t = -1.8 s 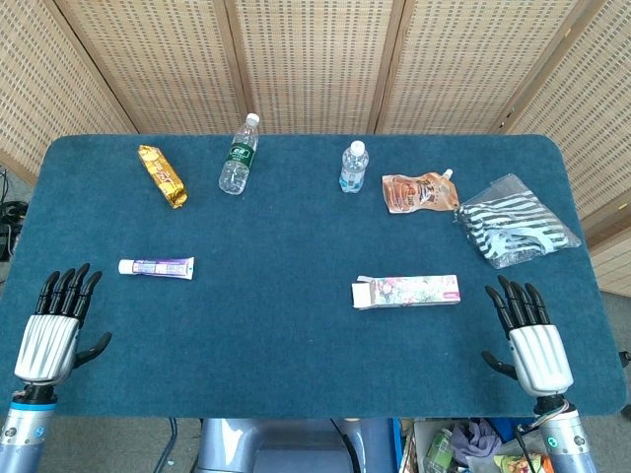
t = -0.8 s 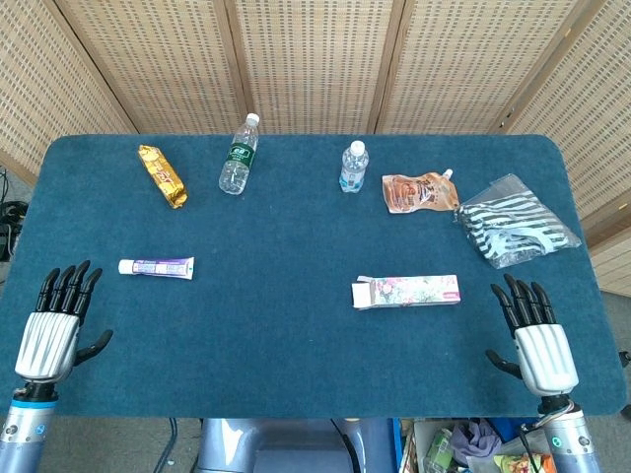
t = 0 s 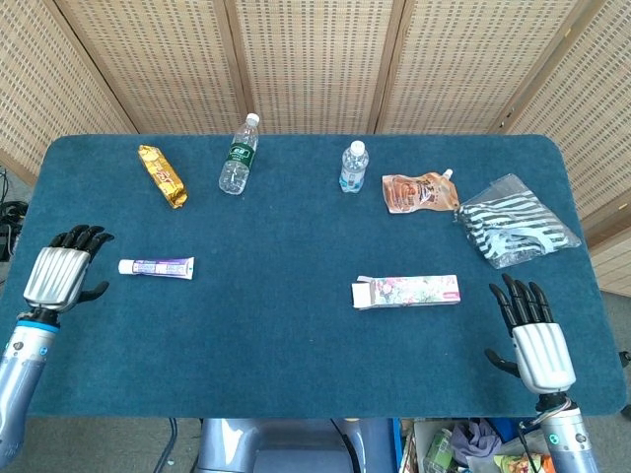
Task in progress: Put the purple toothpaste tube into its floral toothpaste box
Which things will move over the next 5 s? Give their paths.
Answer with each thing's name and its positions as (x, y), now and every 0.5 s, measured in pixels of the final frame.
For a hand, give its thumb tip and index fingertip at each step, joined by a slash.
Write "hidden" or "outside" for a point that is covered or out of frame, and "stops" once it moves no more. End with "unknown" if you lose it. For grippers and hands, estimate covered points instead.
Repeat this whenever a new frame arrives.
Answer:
purple toothpaste tube: (156, 267) (156, 267) (156, 267) (156, 267) (158, 269) (167, 265) (170, 258) (166, 255) (167, 259) (169, 261) (171, 264)
left robot hand: (107, 284)/(112, 236) (117, 275)/(124, 236) (126, 278)/(133, 242) (135, 282)/(143, 250) (143, 284)/(150, 256) (154, 278)/(160, 253) (155, 271)/(159, 247) (149, 268)/(151, 245) (151, 271)/(152, 249) (154, 273)/(155, 251) (157, 276)/(158, 254)
right robot hand: (486, 351)/(491, 285) (486, 350)/(491, 284) (485, 350)/(490, 284) (486, 350)/(491, 284) (487, 350)/(492, 284) (488, 349)/(493, 283) (478, 346)/(482, 280) (457, 339)/(455, 273) (423, 324)/(407, 261) (408, 318)/(392, 260) (407, 317)/(394, 265)

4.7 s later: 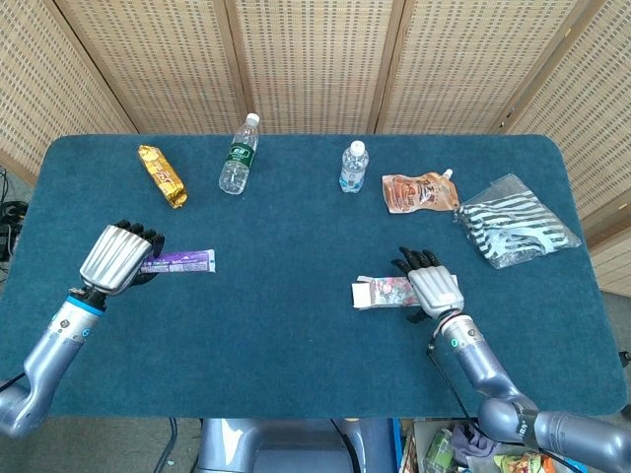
purple toothpaste tube: (171, 262) (172, 265) (175, 267) (182, 269) (202, 279) (226, 283) (246, 293) (255, 300) (264, 307) (273, 311) (286, 312)
floral toothpaste box: (407, 292) (407, 292) (408, 297) (403, 292) (391, 293) (374, 302) (363, 307) (358, 312) (355, 314) (352, 316) (348, 319)
left robot hand: (156, 274)/(157, 252) (158, 277)/(159, 255) (161, 278)/(162, 257) (168, 280)/(169, 259) (187, 289)/(188, 268) (209, 293)/(211, 272) (229, 302)/(232, 281) (239, 308)/(242, 288) (248, 314)/(252, 294) (257, 319)/(262, 298) (268, 320)/(276, 297)
right robot hand: (407, 318)/(391, 261) (407, 315)/(395, 267) (406, 313)/(401, 278) (400, 308)/(398, 272) (388, 311)/(388, 273) (373, 321)/(372, 282) (362, 327)/(361, 287) (356, 330)/(355, 291) (353, 333)/(352, 293) (350, 335)/(349, 295) (346, 338)/(345, 298)

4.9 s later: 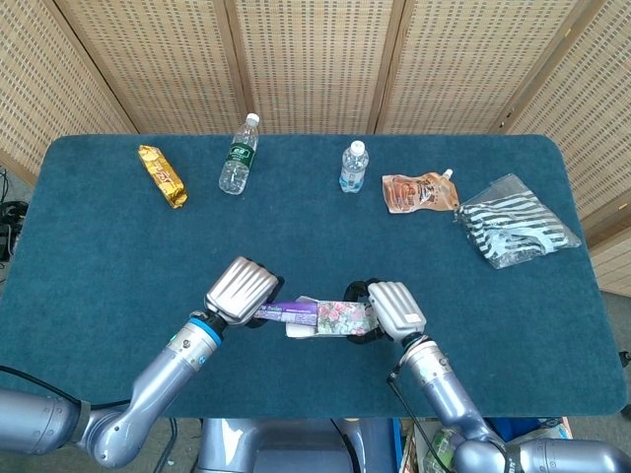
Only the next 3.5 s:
purple toothpaste tube: (283, 312) (299, 312) (321, 305) hidden hidden hidden hidden hidden
floral toothpaste box: (349, 318) (343, 320) (338, 313) (347, 301) (371, 294) (421, 304) (456, 324) (446, 334)
left robot hand: (266, 320)/(272, 299) (277, 319)/(292, 293) (288, 308)/(313, 274) (292, 300)/(319, 262) (275, 296)/(303, 255) (229, 305)/(251, 263) (188, 320)/(204, 279) (166, 337)/(175, 294)
right robot hand: (347, 337)/(346, 298) (341, 340)/(340, 300) (335, 333)/(338, 292) (342, 321)/(351, 279) (366, 313)/(379, 273) (417, 321)/(429, 285) (453, 341)/(463, 306) (443, 354)/(447, 306)

